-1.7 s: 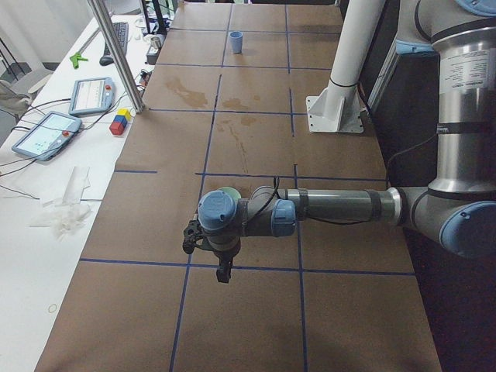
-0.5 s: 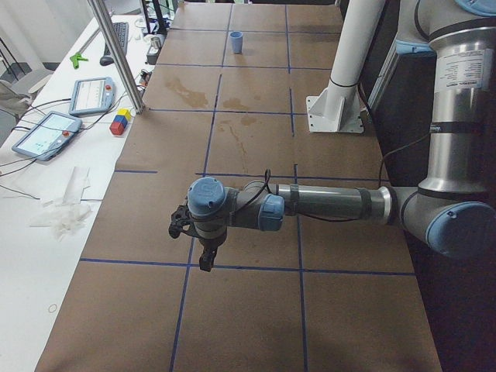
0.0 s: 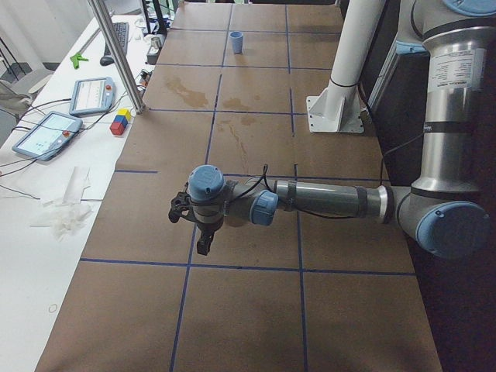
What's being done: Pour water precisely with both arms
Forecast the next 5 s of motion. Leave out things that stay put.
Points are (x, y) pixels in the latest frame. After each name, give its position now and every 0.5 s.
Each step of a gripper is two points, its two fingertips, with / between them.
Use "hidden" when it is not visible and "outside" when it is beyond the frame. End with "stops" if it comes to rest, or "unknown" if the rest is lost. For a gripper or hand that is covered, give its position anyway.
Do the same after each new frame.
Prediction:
light green bowl: hidden hidden (226, 201) (226, 201) (226, 201) (222, 190) (219, 179) hidden hidden (233, 107) (233, 107)
robot's left gripper: (206, 249)/(215, 224) (217, 224)/(220, 202) (224, 224)/(225, 202) (226, 224)/(228, 203) (230, 222)/(231, 203) (230, 213)/(230, 211) (223, 198)/(223, 197) (216, 156)/(216, 156) (229, 126)/(229, 126) (235, 117)/(235, 117) (235, 117)/(235, 117)

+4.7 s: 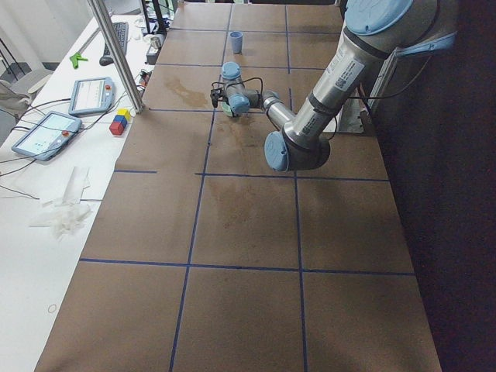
robot's left gripper: (235, 117)/(235, 117) (235, 118)/(235, 116) (232, 119)/(230, 105) (226, 123)/(227, 108) (219, 138)/(221, 121) (220, 144)/(222, 127) stops
robot's right gripper: (252, 3)/outside (252, 3)/outside (252, 3)/outside (249, 1)/outside (245, 2)/outside (243, 11)/(242, 4) (248, 20)/(247, 12) (249, 29)/(248, 21) (250, 42)/(249, 33) (247, 49)/(247, 41) (245, 51)/(245, 43)

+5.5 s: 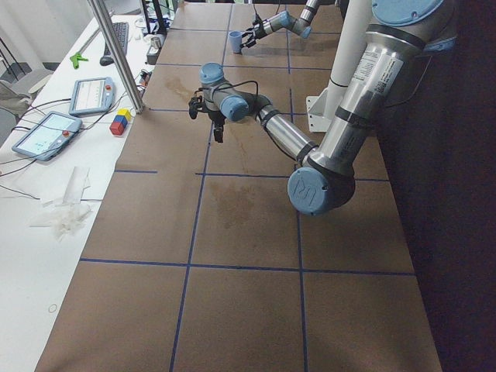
blue cup: (236, 42) (236, 42) (235, 42) (234, 41) (233, 40) (232, 39) (227, 41) (220, 44) (217, 49) (221, 60) (225, 71)
robot's right gripper: (241, 47)/(241, 38) (237, 48)/(237, 39) (235, 48)/(236, 38) (232, 50)/(233, 41) (232, 49)/(232, 41) (231, 47)/(231, 40) (227, 43)/(226, 35) (220, 49)/(218, 41) (213, 60)/(211, 50) (218, 73)/(216, 62) (223, 82)/(221, 68)

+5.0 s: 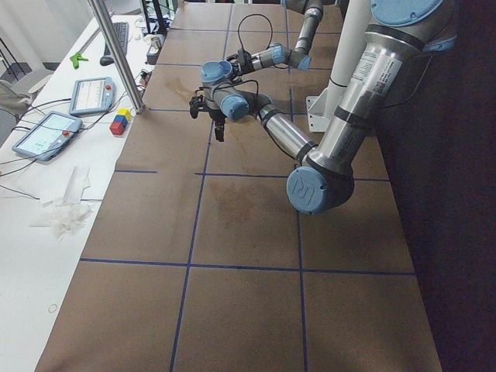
blue cup: (225, 71) (228, 74) (230, 77) stops
robot's right gripper: (223, 82)/(221, 68) (226, 85)/(223, 71) (228, 86)/(224, 72) (229, 85)/(225, 72) stops

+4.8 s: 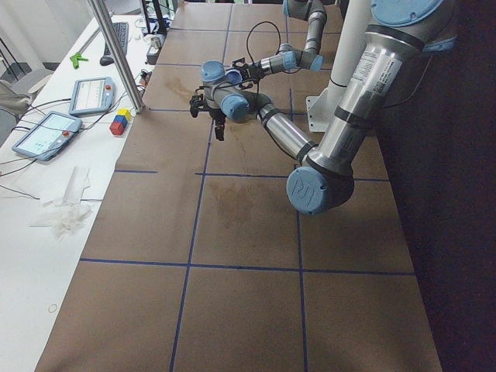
blue cup: (233, 77) (234, 73) (233, 67) (232, 60) (234, 46) (236, 41) (239, 40) stops
robot's right gripper: (232, 86)/(227, 72) (233, 85)/(230, 72) (232, 82)/(231, 73) (230, 71)/(230, 63) (232, 56)/(231, 48) (235, 48)/(235, 41) (238, 47)/(238, 40) stops

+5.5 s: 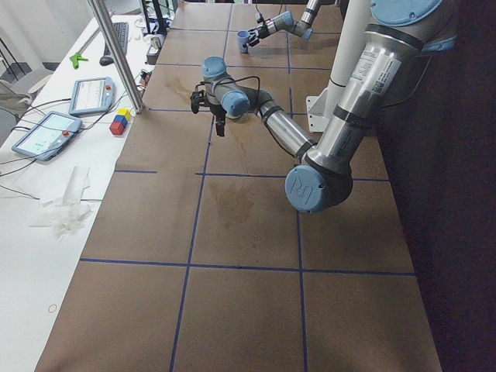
robot's left gripper: (222, 136)/(224, 120) (222, 136)/(224, 120) (223, 135)/(224, 118) (225, 132)/(225, 115) (228, 128)/(228, 112) (234, 122)/(233, 106) (237, 116)/(236, 101) (235, 118)/(233, 103) (234, 118)/(231, 104) (236, 120)/(233, 107) (238, 121)/(236, 111)
robot's right gripper: (244, 47)/(243, 39) (250, 45)/(248, 38) (257, 38)/(254, 32) (259, 34)/(256, 28) (252, 23)/(249, 17) (243, 8)/(241, 3) (240, 2)/outside outside outside stops

